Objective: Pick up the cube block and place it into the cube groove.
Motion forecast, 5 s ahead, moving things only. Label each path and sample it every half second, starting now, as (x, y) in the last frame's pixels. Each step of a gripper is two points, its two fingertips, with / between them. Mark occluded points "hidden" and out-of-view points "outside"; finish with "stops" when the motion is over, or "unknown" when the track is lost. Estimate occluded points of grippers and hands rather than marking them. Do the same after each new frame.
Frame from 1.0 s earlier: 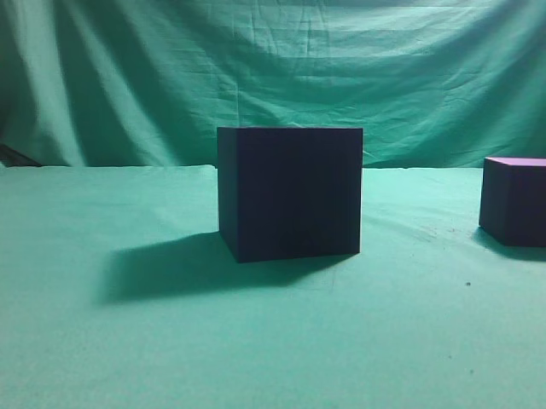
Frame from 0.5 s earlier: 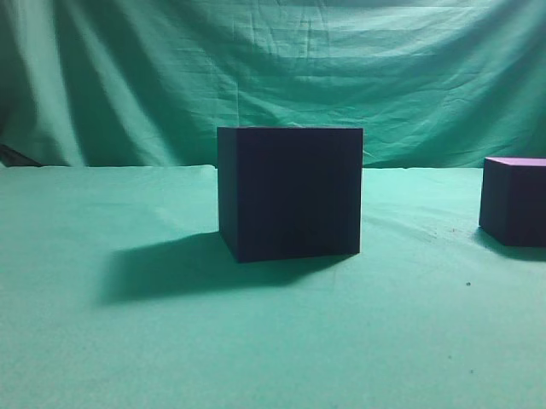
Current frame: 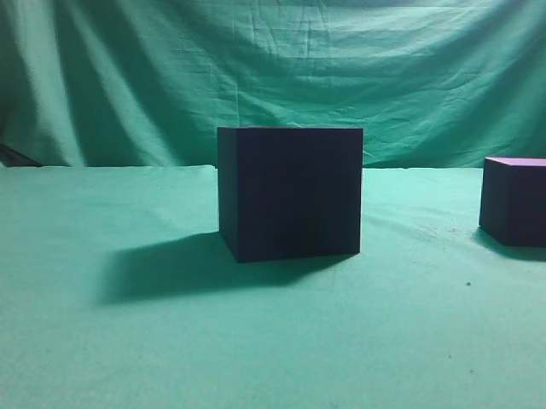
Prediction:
purple cube block: (529, 201) (529, 201) (529, 201) (529, 201) (529, 201) (529, 201) (522, 181) (475, 115) (326, 11) (295, 58) (294, 69)
robot gripper: outside outside outside outside (544, 87)/(544, 87) (492, 164)/(544, 164) (485, 168)/(544, 168) (478, 131)/(544, 130) outside (253, 38)/(339, 37) (250, 50)/(337, 49)

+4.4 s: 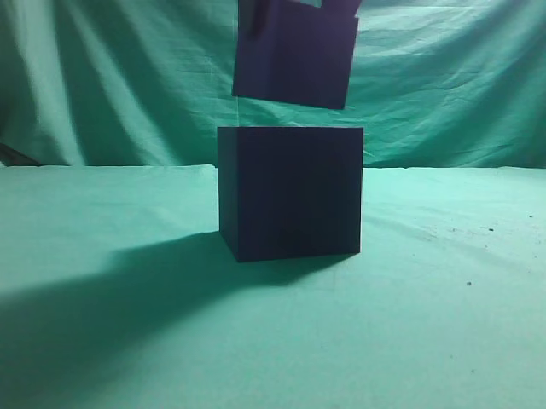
purple cube block: (295, 55) (294, 67) (293, 79) (294, 89) (301, 94) hidden hidden hidden hidden hidden hidden
robot gripper: (253, 36)/(340, 34) (251, 47)/(337, 46) (248, 59)/(335, 58) (247, 70)/(335, 69) (254, 77)/(343, 75) outside outside outside outside outside outside

